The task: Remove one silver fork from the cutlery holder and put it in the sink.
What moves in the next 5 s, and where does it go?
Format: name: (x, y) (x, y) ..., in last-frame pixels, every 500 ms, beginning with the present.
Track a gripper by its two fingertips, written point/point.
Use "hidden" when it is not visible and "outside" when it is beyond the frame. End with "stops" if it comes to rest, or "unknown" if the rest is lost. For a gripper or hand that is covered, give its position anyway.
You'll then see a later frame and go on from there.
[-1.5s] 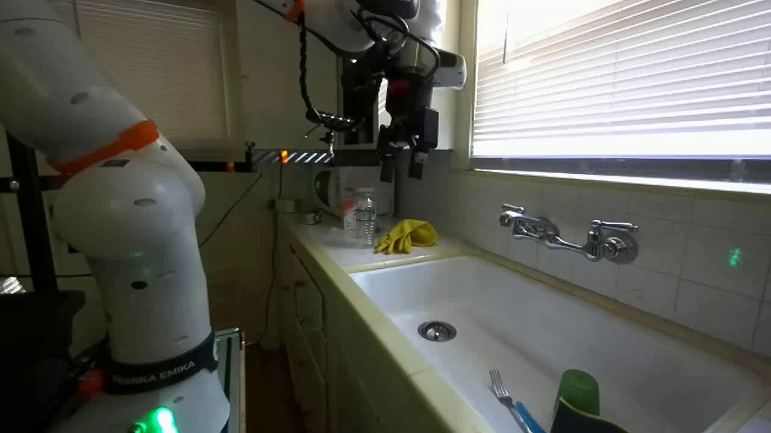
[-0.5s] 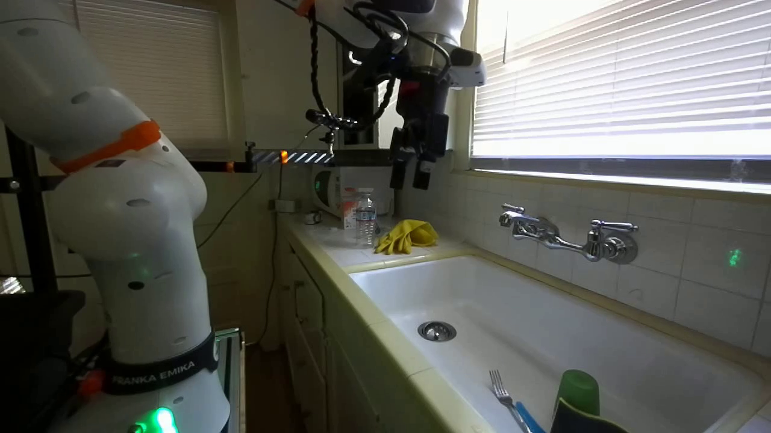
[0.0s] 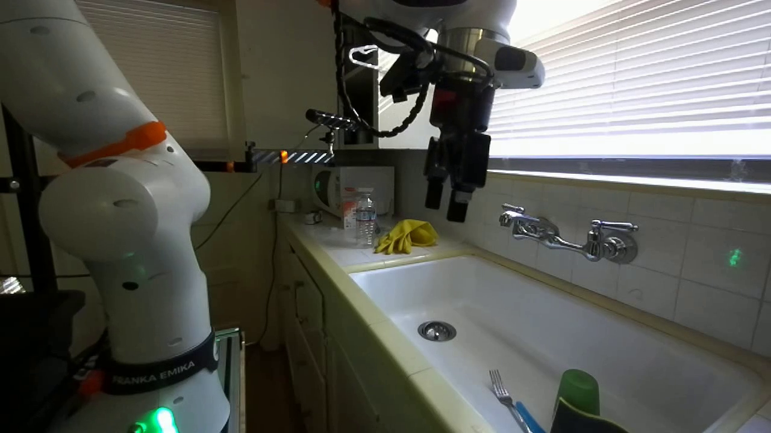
gripper: (456, 222)/(433, 211) (475, 242)/(449, 227) (532, 247)/(507, 231) (605, 292)/(572, 263) (612, 314)/(580, 272) (612, 311)/(581, 270) (648, 311)/(608, 268) (732, 360)/(655, 305) outside/(719, 390) outside outside

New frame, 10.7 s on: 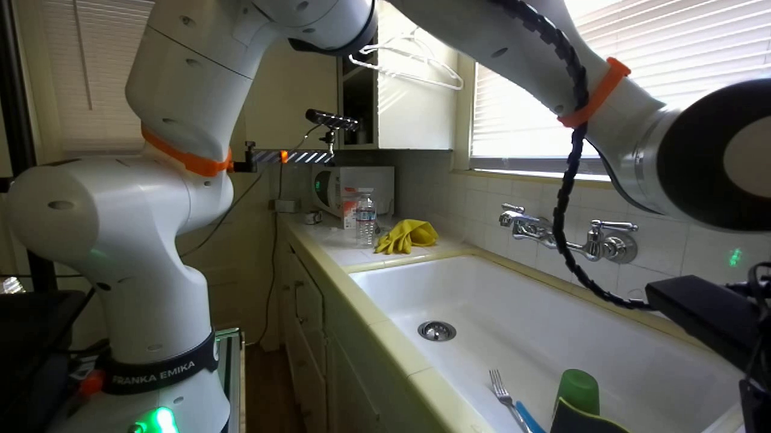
silver fork: hidden hidden hidden hidden hidden hidden hidden hidden hidden (622, 366) (570, 395)
gripper: outside outside outside outside outside outside outside outside (769, 399)/(761, 392) (646, 344)/(641, 340) (604, 350)/(599, 347)

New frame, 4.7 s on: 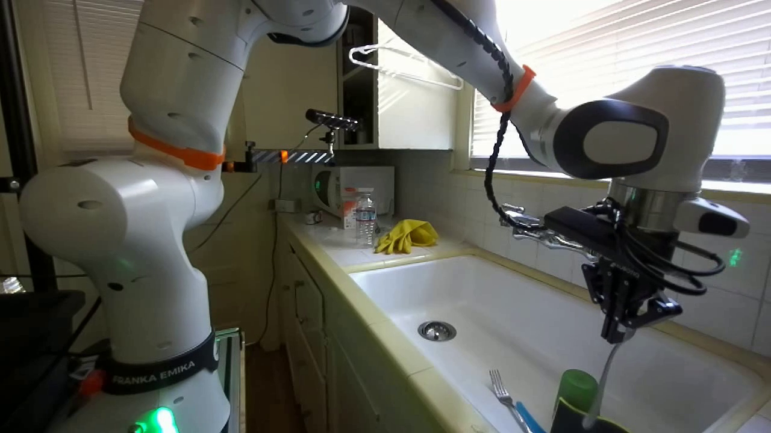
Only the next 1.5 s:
silver fork: (602, 382) (543, 406) (533, 412) (529, 415)
gripper: (614, 343)/(609, 340) (608, 350)/(604, 346) (620, 346)/(612, 340) (652, 347)/(609, 317)

